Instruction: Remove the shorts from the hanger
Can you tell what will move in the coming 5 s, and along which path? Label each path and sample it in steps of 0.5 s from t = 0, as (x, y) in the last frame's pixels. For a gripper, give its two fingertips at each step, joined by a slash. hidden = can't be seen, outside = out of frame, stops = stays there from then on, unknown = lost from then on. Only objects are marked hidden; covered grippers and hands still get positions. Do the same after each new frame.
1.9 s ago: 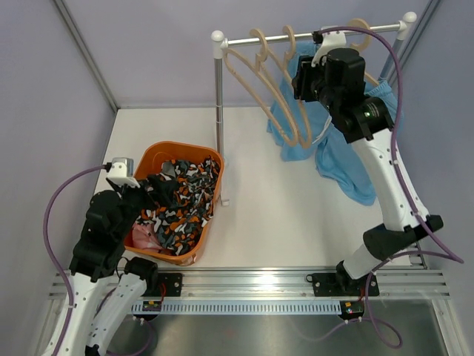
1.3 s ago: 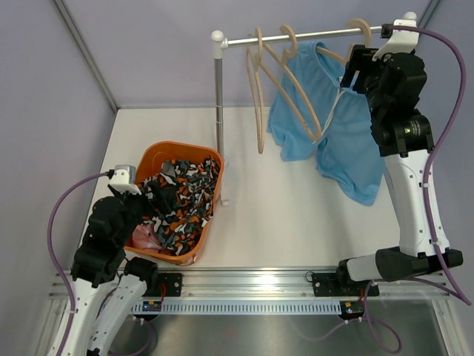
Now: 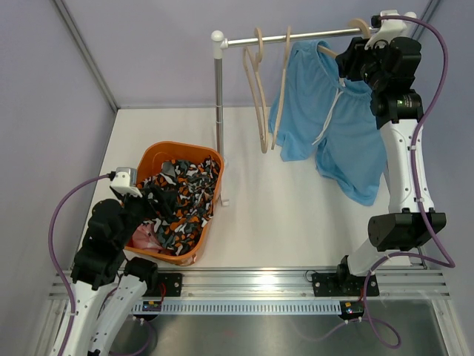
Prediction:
light blue shorts: (335, 123) (335, 123) (330, 119) (324, 116) (326, 117) (326, 117) (320, 115) (328, 117) (331, 160) (315, 198) (295, 227)
beige hanger: (352, 70) (351, 70) (348, 68) (345, 70) (346, 73) (346, 74) (342, 74) (356, 78) (357, 131) (325, 179) (286, 219)
robot's left gripper: (151, 189)/(176, 190) (151, 189)/(177, 190) (151, 189)/(177, 191) (151, 189)/(177, 191) (151, 189)/(177, 191) (152, 189)/(177, 191) (152, 189)/(178, 191) (152, 189)/(178, 191) (152, 189)/(178, 191) (164, 188)/(188, 192) (192, 192)/(214, 200)
robot's right gripper: (337, 58)/(351, 57) (338, 58)/(356, 57) (335, 58)/(351, 57) (335, 60)/(344, 58) (330, 66)/(339, 65) (331, 63)/(339, 62) (334, 62)/(334, 62) (348, 65)/(348, 65) (349, 121)/(350, 121) (325, 189)/(325, 189) (269, 207)/(270, 207)

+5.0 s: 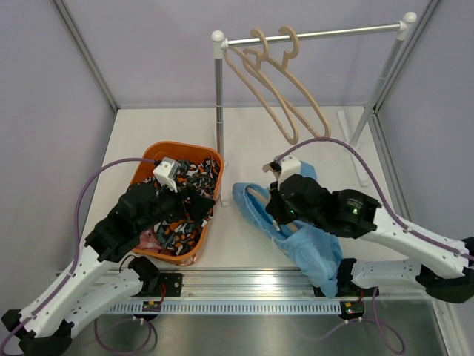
light blue shorts: (295, 227) (280, 230) (277, 232) (275, 232) (266, 227) (259, 229) (263, 235) (268, 240) (280, 240) (278, 267) (248, 234)
beige hanger: (285, 220) (269, 214) (265, 213) (260, 212) (249, 209) (245, 209) (251, 204) (258, 194) (286, 172) (293, 169) (299, 178)
robot's left gripper: (192, 192)/(214, 200) (209, 194)/(233, 201) (208, 190)/(232, 196) (214, 187)/(234, 190) (214, 174)/(214, 174) (199, 161)/(199, 161) (211, 169)/(211, 169) (232, 193)/(232, 193) (264, 253)/(264, 253) (275, 302)/(275, 302) (223, 154)/(223, 154)
robot's right gripper: (269, 207)/(270, 207) (250, 196)/(251, 196) (250, 199)/(250, 199) (244, 202)/(245, 202) (237, 206)/(238, 206) (236, 206)/(237, 205) (250, 197)/(251, 196) (260, 187)/(261, 187) (286, 159)/(286, 159) (291, 149)/(292, 149) (299, 157)/(300, 157)

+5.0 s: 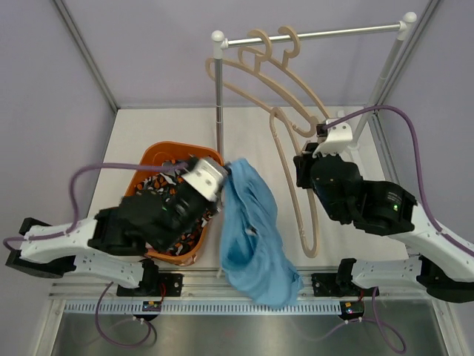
light blue shorts: (254, 240) (142, 142) (179, 191) (181, 204) (182, 210) stops
beige hanger: (299, 178) (304, 186) (304, 189) (309, 189) (315, 187) (336, 173) (362, 147) (365, 126) (340, 109) (331, 85) (321, 84)
robot's left gripper: (233, 167)/(233, 167) (77, 68)/(77, 68) (161, 137)/(161, 137) (161, 172)/(161, 172) (169, 198)/(176, 191) (161, 182)/(177, 172) (149, 174)/(170, 169) (150, 180)/(172, 176) (152, 186)/(175, 185) (153, 188)/(176, 187) (155, 189)/(179, 189)
robot's right gripper: (297, 157)/(298, 157) (301, 165)/(302, 165) (300, 168)/(301, 168) (304, 169)/(305, 169) (309, 166)/(310, 166) (335, 150)/(336, 150) (371, 130)/(371, 130) (363, 100)/(364, 100) (337, 88)/(337, 88) (326, 63)/(327, 63) (315, 68)/(315, 68)

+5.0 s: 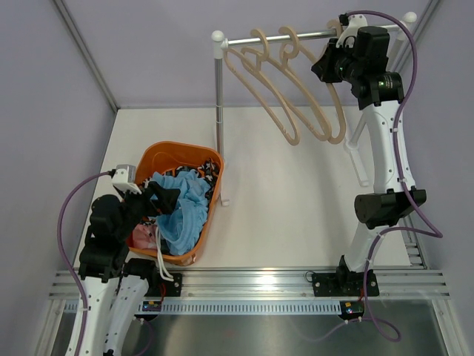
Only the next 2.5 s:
beige hanger: (321, 84) (313, 88) (318, 86) (313, 86) stops
robot's right gripper: (315, 68)/(315, 68) (306, 73)/(307, 73) (307, 81)/(323, 81) (322, 106)/(351, 108) (319, 173)/(341, 175) (312, 180)/(331, 181)

